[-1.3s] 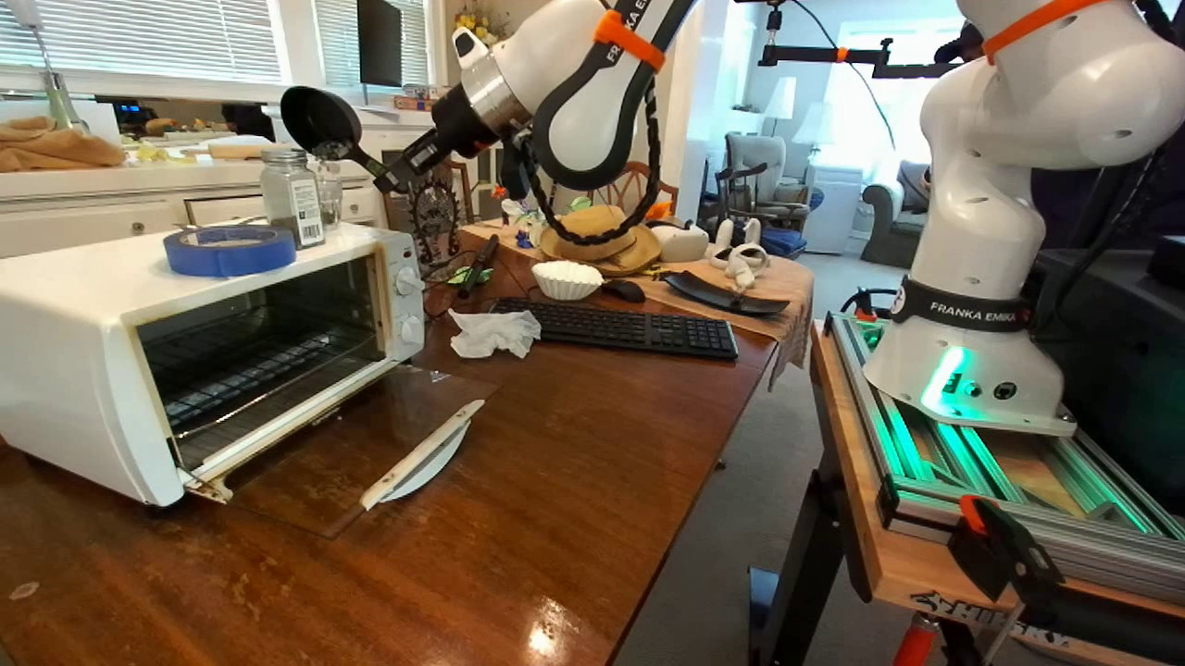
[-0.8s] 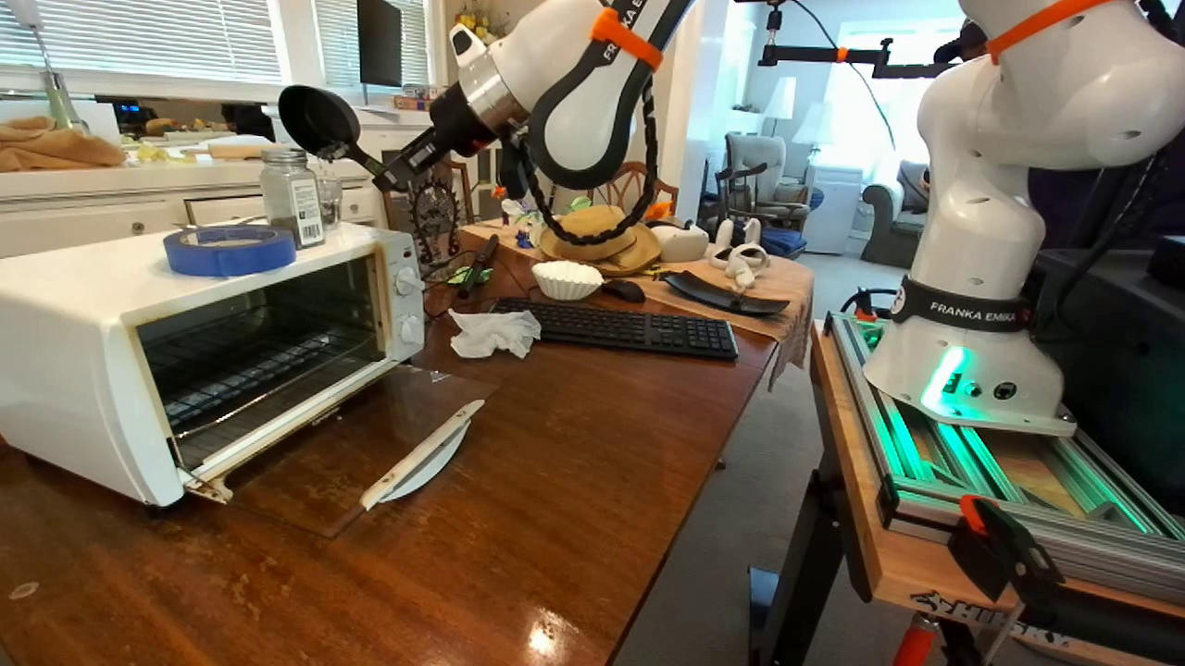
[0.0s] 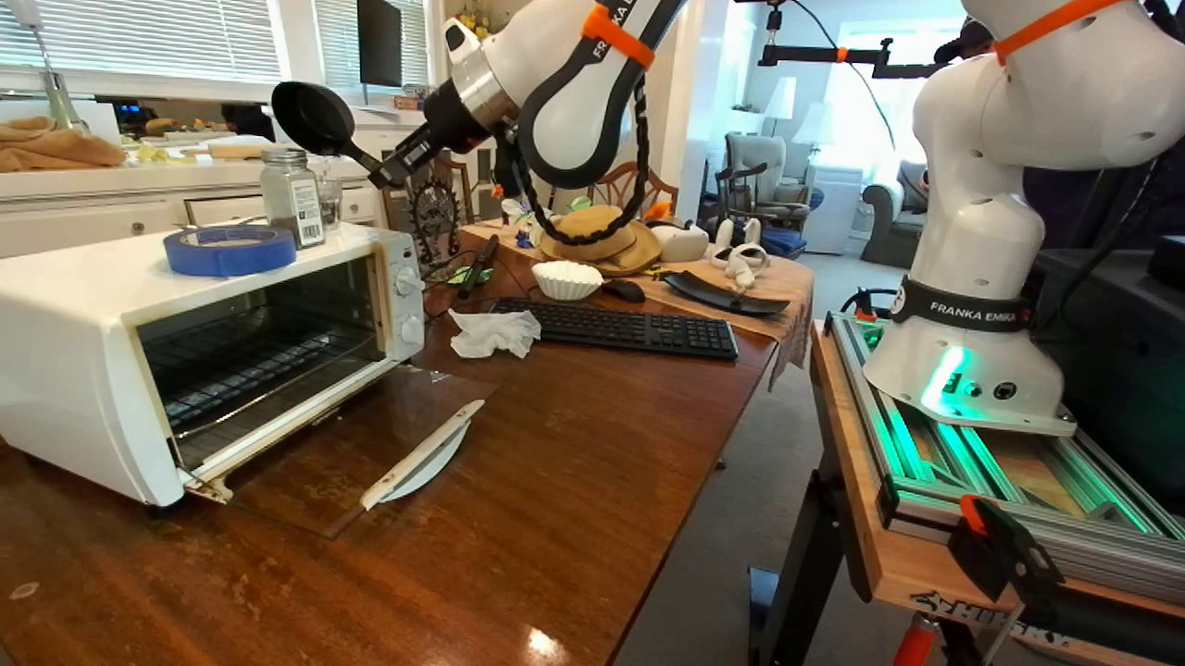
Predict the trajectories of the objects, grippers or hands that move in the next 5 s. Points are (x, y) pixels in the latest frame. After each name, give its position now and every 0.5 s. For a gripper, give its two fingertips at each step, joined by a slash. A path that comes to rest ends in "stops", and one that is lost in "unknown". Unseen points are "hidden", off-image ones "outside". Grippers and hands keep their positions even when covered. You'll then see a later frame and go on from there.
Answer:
black measuring cup: (322, 124) (321, 125) (320, 126) (319, 129) (318, 128) (326, 120) (348, 107) (417, 102) (462, 129) (462, 185) (476, 251)
gripper: (375, 181)/(373, 183) (376, 183)/(375, 185) (375, 178)/(374, 181) (377, 182)/(375, 184) (374, 181)/(373, 183) (379, 179)/(376, 181) (372, 168)/(369, 168) (425, 148)/(422, 146) (477, 165)/(474, 161) (457, 199)/(454, 193) (483, 281)/(480, 276)

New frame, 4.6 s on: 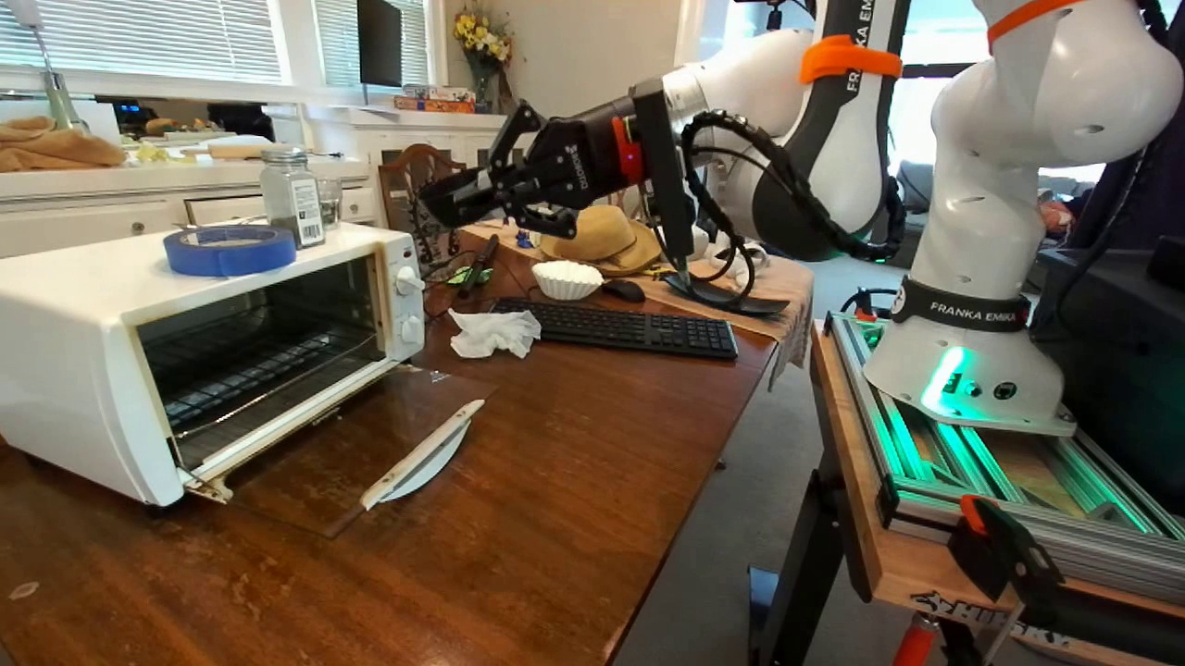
black measuring cup: (459, 198) (480, 264) (384, 171) (280, 67) (193, 63) (161, 105) (181, 142) (204, 182) (205, 215) (215, 222) (218, 222)
gripper: (459, 213)/(456, 206) (484, 287)/(480, 282) (454, 256)/(451, 250) (330, 114)/(327, 105) (216, 103)/(212, 93) (165, 146)/(161, 136) (172, 160)/(168, 151) (218, 220)/(213, 213) (179, 226)/(174, 219) (186, 227)/(182, 220) (194, 250)/(172, 217)

